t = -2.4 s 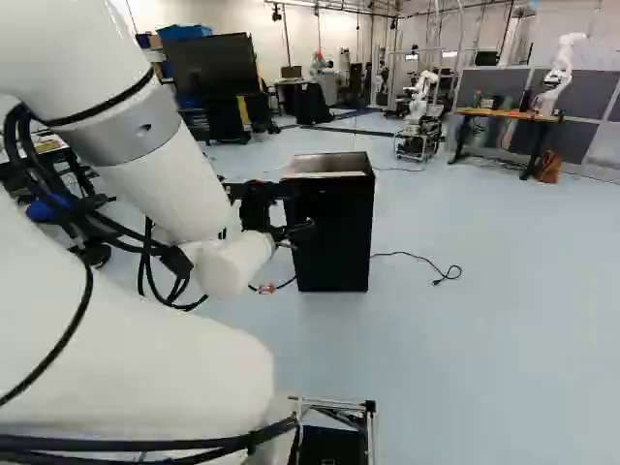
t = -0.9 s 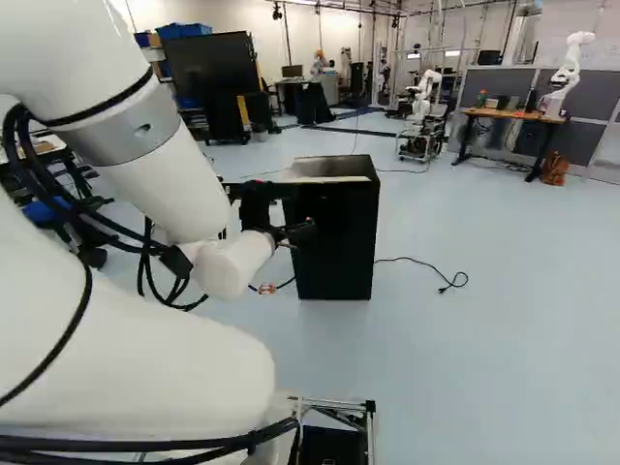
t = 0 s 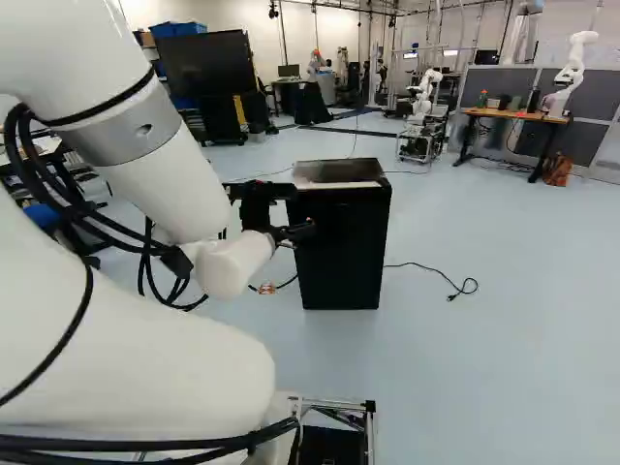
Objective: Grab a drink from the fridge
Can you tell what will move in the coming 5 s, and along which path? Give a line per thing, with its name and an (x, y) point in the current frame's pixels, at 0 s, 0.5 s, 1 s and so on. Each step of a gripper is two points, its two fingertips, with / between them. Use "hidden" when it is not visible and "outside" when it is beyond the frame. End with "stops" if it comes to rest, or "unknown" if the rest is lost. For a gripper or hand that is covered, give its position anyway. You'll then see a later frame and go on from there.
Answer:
black mini fridge door: (339, 248) (346, 252) (354, 257) (361, 262) (365, 262) stops
robot's right gripper: (268, 219)/(311, 221) (268, 219)/(311, 221) (268, 219)/(311, 221) (268, 219)/(311, 221) (268, 219)/(311, 221) (267, 219)/(310, 221) (264, 219)/(307, 220) (264, 212)/(306, 215) (268, 209)/(307, 214) (272, 207)/(309, 214) (275, 201)/(309, 210)

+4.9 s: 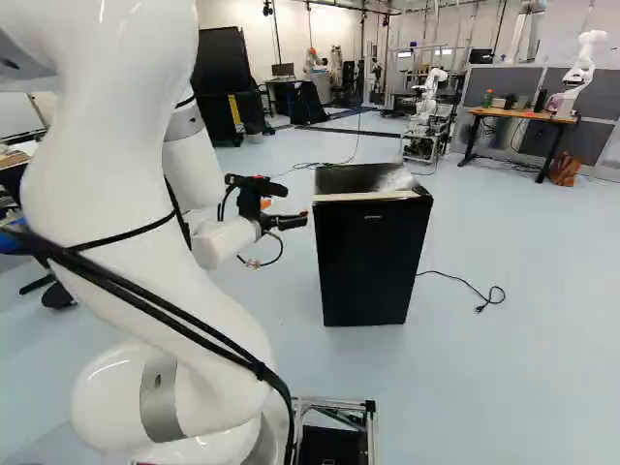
robot's right gripper: (275, 203)/(309, 212) (276, 193)/(310, 204) (278, 189)/(310, 202) (280, 199)/(311, 211) (285, 203)/(315, 215) (292, 202)/(321, 214) (299, 200)/(327, 213) (305, 205)/(332, 218) (310, 206)/(337, 219) stops

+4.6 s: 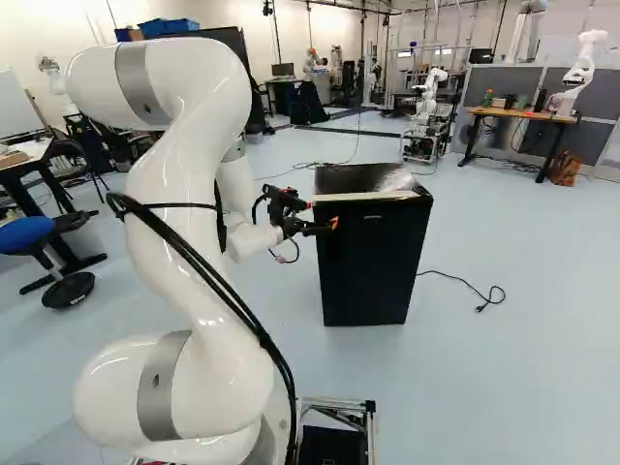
black mini fridge door: (369, 262) (369, 262) (369, 262) (369, 262) (370, 263) (373, 269) (377, 274) (379, 278) (379, 278) (382, 280) (389, 284)
robot's right gripper: (314, 206)/(340, 220) (313, 209)/(340, 222) (312, 208)/(339, 221) (313, 206)/(340, 220) (318, 207)/(344, 221) (323, 215)/(350, 231) (328, 226)/(355, 244) (333, 239)/(361, 260) (335, 241)/(363, 263) (346, 243)/(372, 268) (363, 249)/(386, 280)

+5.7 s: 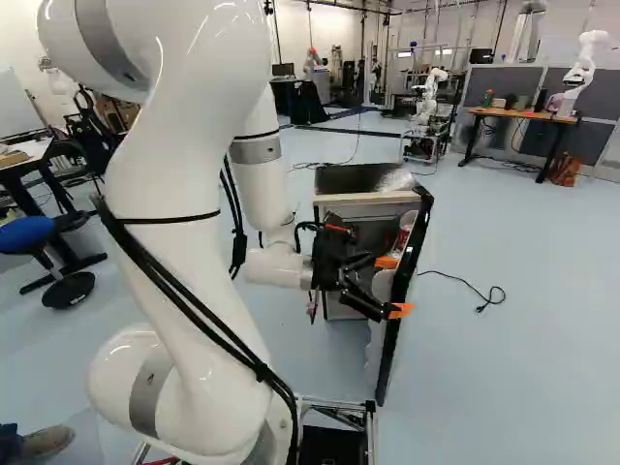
black mini fridge door: (399, 291) (414, 294) (427, 296) (441, 298) (454, 299) (458, 299) stops
robot's right gripper: (400, 269)/(416, 312) (426, 276)/(438, 324) (451, 277)/(459, 327) (476, 277)/(480, 328) (502, 277)/(502, 329) (516, 278)/(514, 330) (494, 268)/(507, 319) (461, 253)/(488, 296) (424, 242)/(459, 276) (390, 234)/(429, 258) (365, 232)/(405, 249)

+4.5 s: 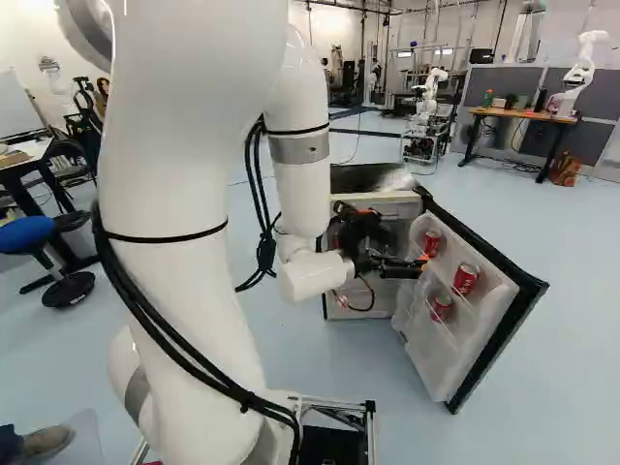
robot's right gripper: (390, 234)/(429, 258) (365, 232)/(405, 249) (343, 235)/(381, 245) (341, 239)/(378, 248) (343, 242)/(379, 251) (344, 244)/(377, 251) (345, 247)/(377, 254) (345, 251)/(376, 258) (347, 247)/(378, 254) (351, 241)/(380, 246) (354, 235)/(383, 240)

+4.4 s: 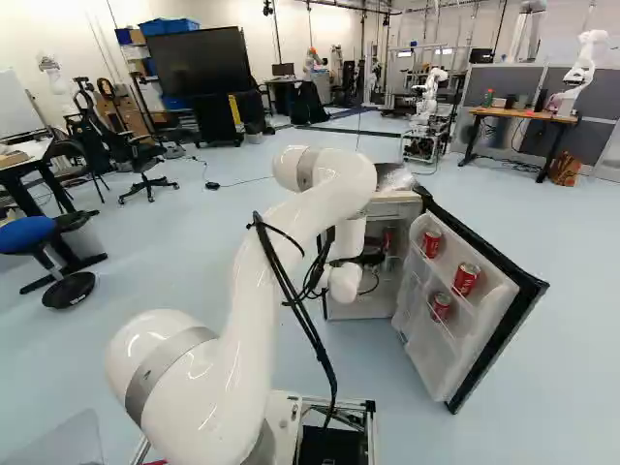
robot's right gripper: (350, 242)/(380, 248) (353, 236)/(382, 241) (355, 232)/(383, 236) (359, 231)/(386, 235) (363, 231)/(390, 236) (367, 232)/(393, 238) (369, 233)/(395, 239) stops

